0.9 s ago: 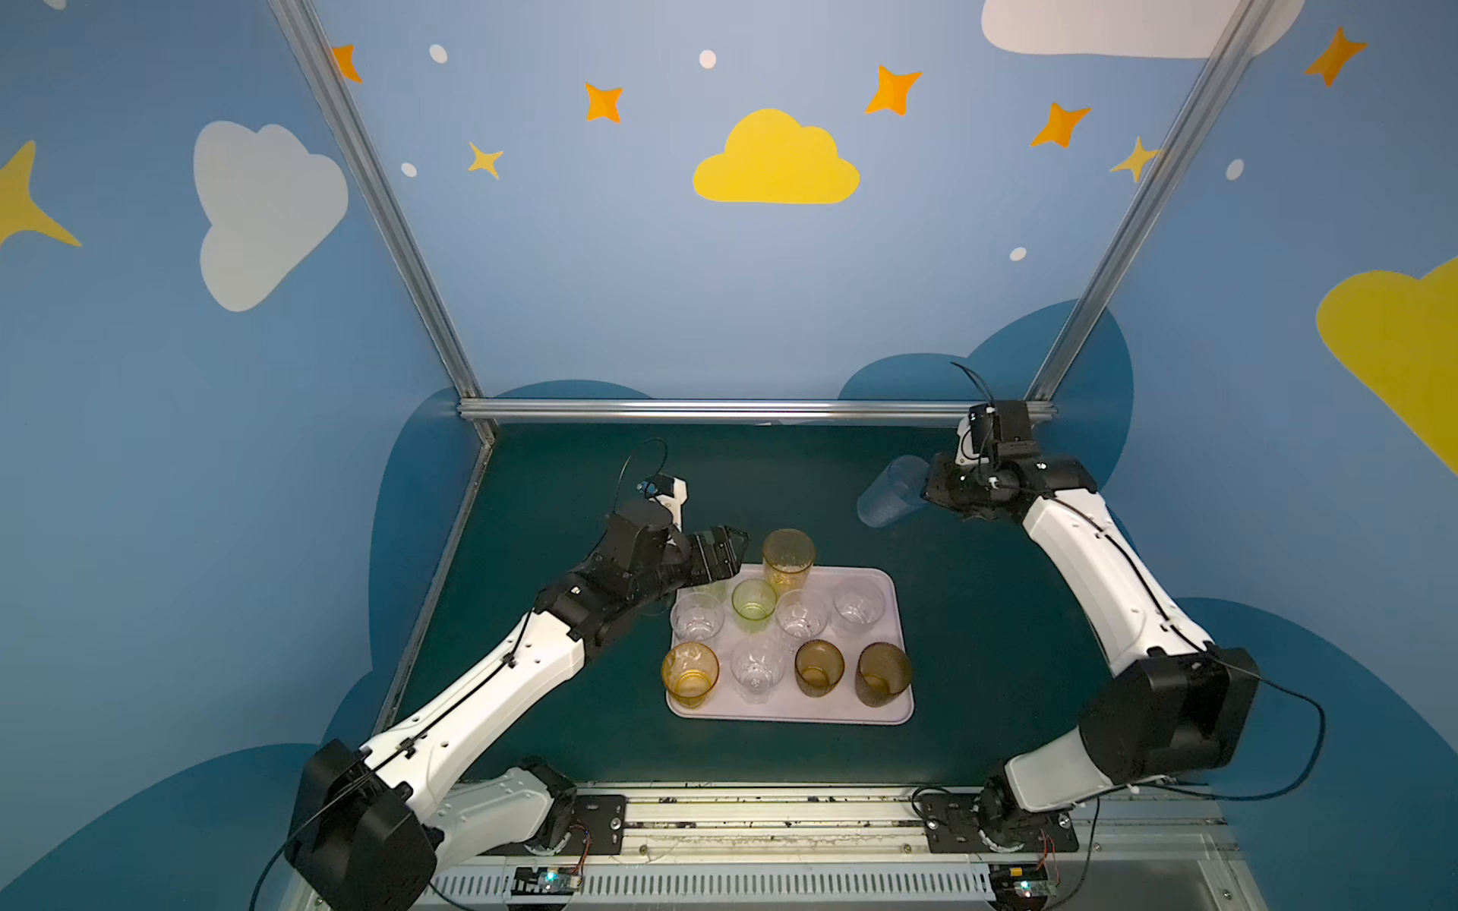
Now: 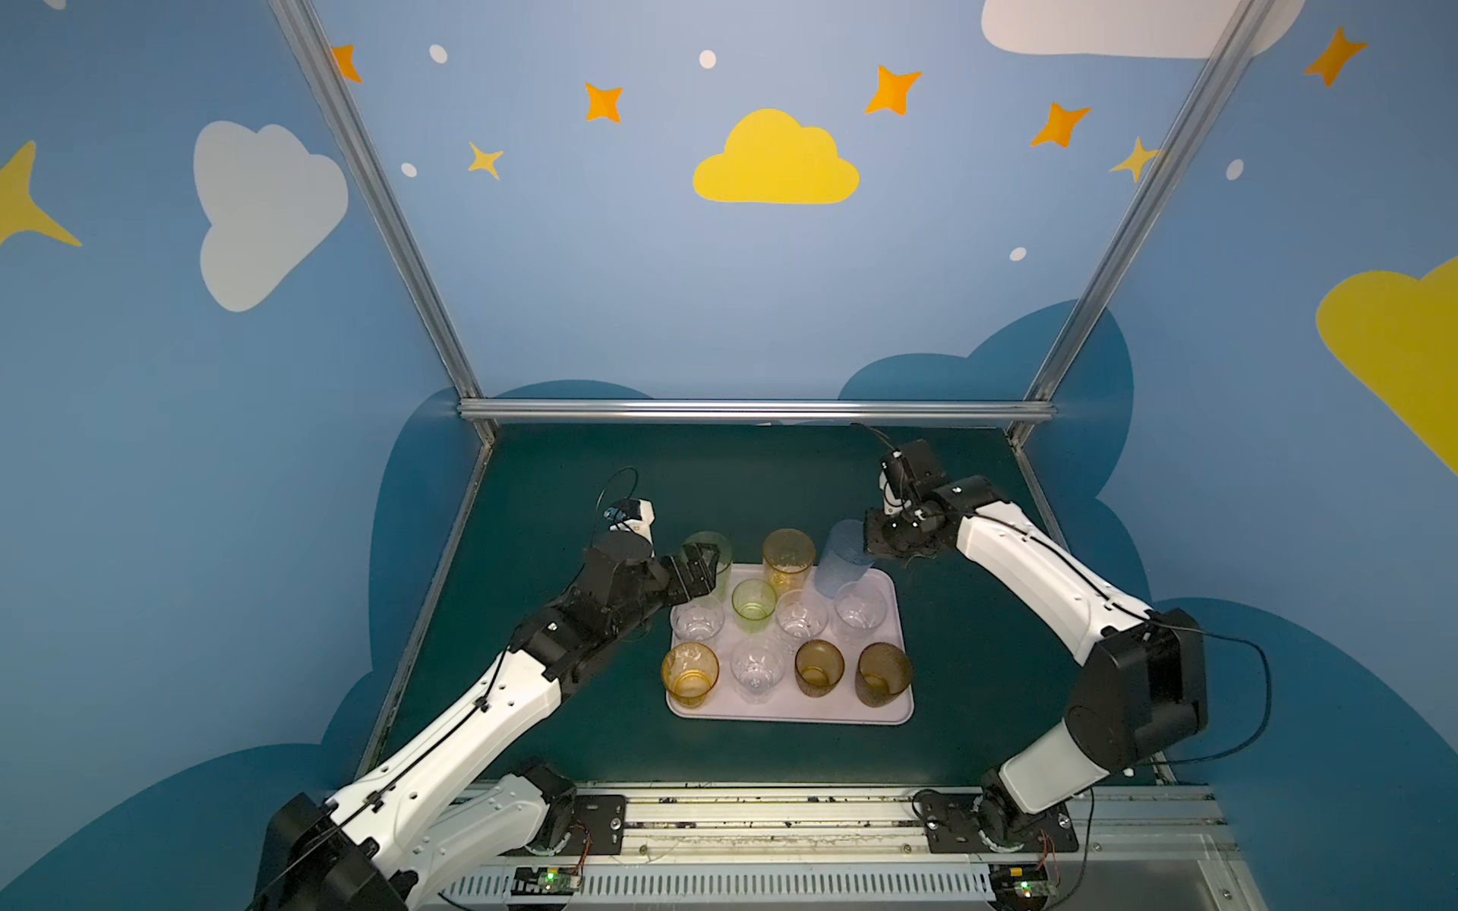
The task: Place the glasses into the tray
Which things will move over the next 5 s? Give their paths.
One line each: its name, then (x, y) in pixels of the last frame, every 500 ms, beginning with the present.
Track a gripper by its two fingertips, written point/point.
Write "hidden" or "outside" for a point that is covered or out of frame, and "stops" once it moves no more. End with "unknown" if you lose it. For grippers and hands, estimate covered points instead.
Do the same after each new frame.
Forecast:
robot's left gripper: (667, 559)/(718, 551) (641, 556)/(693, 544) (534, 563)/(587, 531) (503, 572)/(559, 544) (495, 583)/(548, 554) (511, 568)/(564, 546) (529, 569)/(583, 555) stops
robot's right gripper: (876, 544)/(877, 544) (856, 545)/(894, 547) (894, 522)/(945, 526) (942, 541)/(994, 550) (952, 551)/(1002, 561) (940, 543)/(988, 550) stops

